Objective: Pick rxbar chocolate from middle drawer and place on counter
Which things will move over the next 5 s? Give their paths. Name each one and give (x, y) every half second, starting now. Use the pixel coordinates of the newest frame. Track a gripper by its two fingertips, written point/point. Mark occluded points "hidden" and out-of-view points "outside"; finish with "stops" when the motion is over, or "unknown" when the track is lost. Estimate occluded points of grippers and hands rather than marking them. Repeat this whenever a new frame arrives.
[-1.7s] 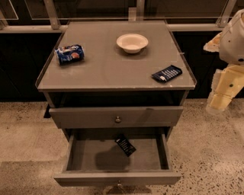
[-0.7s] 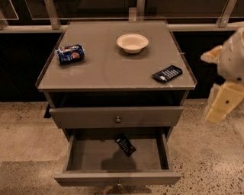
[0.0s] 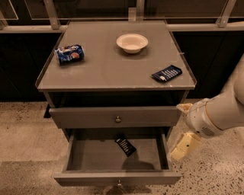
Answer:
robot gripper with yellow fingers: (171, 158)/(177, 106) (166, 164)/(177, 114) (157, 173)/(174, 129) (150, 180)/(171, 141) (150, 180)/(171, 142) (141, 176)/(160, 139) (133, 172)/(150, 136) (126, 170)/(143, 135) (119, 164)/(138, 133) (119, 164)/(138, 133) (116, 161)/(136, 132)

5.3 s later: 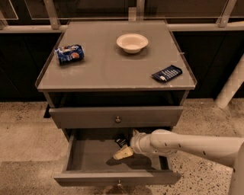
robot gripper with yellow fingers: (114, 157)/(133, 130) (114, 159)/(134, 132) (114, 160)/(133, 133) (113, 159)/(133, 134) (113, 160)/(133, 136) stops

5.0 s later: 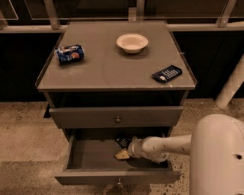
black rxbar chocolate bar: (125, 144) (125, 143) (125, 143) (125, 146) (128, 150) (129, 150) (130, 146) (124, 149) (112, 159) (108, 162) (109, 158)
robot gripper with yellow fingers: (115, 157)/(134, 137) (117, 152)/(130, 138) (120, 146)/(127, 139) (122, 149)/(128, 141) (125, 155)/(131, 146) (126, 154)/(132, 145) (127, 150)/(132, 141) (121, 154)/(126, 143) (109, 165)/(115, 150) (105, 171)/(111, 153) (106, 166)/(112, 149)

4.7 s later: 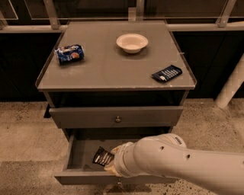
black rxbar chocolate bar: (108, 160) (110, 157) (116, 144) (122, 124) (123, 104) (118, 89) (113, 75) (106, 71) (101, 71) (98, 72) (98, 72)
robot gripper with yellow fingers: (105, 168)/(111, 151) (107, 165)/(113, 149) (114, 152)/(119, 135) (121, 132)/(124, 116) (123, 112)/(125, 95) (118, 96)/(120, 78) (113, 82)/(115, 64) (106, 78)/(108, 61) (101, 78)/(103, 63) (97, 78)/(100, 64) (96, 78)/(100, 64)

